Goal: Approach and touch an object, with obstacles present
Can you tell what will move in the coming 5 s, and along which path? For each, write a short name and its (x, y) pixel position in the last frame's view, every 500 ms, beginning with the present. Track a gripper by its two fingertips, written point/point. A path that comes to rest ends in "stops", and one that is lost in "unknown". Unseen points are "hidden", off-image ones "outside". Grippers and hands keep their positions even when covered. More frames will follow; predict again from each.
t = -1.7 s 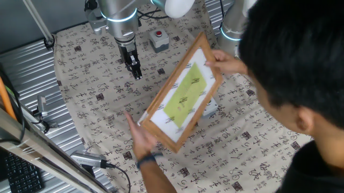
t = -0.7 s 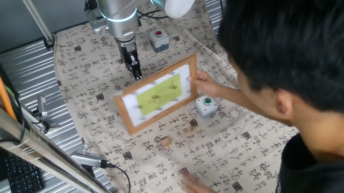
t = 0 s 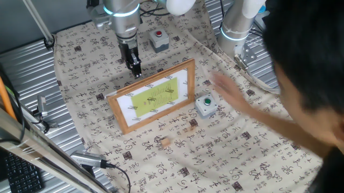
gripper: (137, 77)/(128, 63) (134, 74)/(131, 70) (133, 72)/(133, 71) (132, 72)/(132, 72) (133, 71)/(133, 71) (133, 71)/(133, 71) (133, 71)/(133, 71) (133, 67)/(133, 67) (136, 57)/(136, 57) stops

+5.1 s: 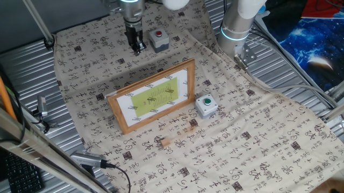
gripper: (137, 54)/(137, 54) (137, 53)/(137, 53) (137, 53)/(137, 53) (137, 54)/(137, 54) (137, 54)/(137, 54) (128, 60)/(128, 60) (122, 64)/(122, 64) (119, 68)/(119, 68) stops

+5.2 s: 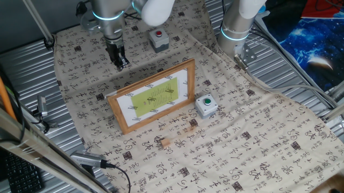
gripper: (119, 69)/(119, 69) (119, 69)/(119, 69) (119, 69)/(119, 69) (119, 69)/(119, 69) (119, 69)/(119, 69) (117, 69)/(117, 69) (110, 70)/(110, 70) (102, 75)/(102, 75) (98, 82)/(98, 82) (91, 93)/(91, 93) (87, 104)/(87, 104)

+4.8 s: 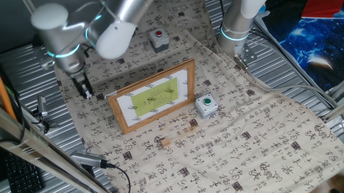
gripper: (90, 97)/(90, 97) (86, 108)/(86, 108) (86, 118)/(86, 118) (89, 127)/(89, 127) (93, 133)/(93, 133) (96, 138)/(96, 138) (98, 142)/(98, 142) (100, 145)/(100, 145) stops

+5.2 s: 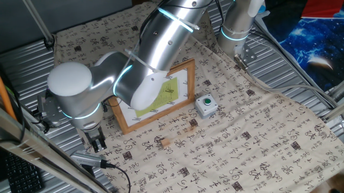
gripper: (100, 145)/(100, 145) (101, 145)/(101, 145) (101, 146)/(101, 146) (103, 150)/(103, 150) (106, 155)/(106, 155) (130, 148)/(130, 148) (156, 141)/(156, 141) (169, 144)/(169, 144) (171, 147)/(171, 147) (171, 151)/(171, 151) (171, 152)/(171, 152)

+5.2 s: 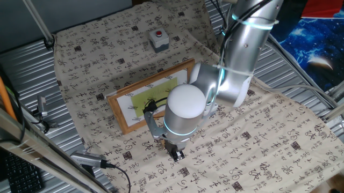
gripper: (171, 152)/(171, 152) (170, 152)/(170, 152) (170, 149)/(170, 149) (163, 138)/(163, 138) (160, 136)/(160, 136) (160, 137)/(160, 137) (160, 137)/(160, 137) (163, 140)/(163, 140) (162, 139)/(162, 139) (161, 132)/(161, 132) (160, 129)/(160, 129)

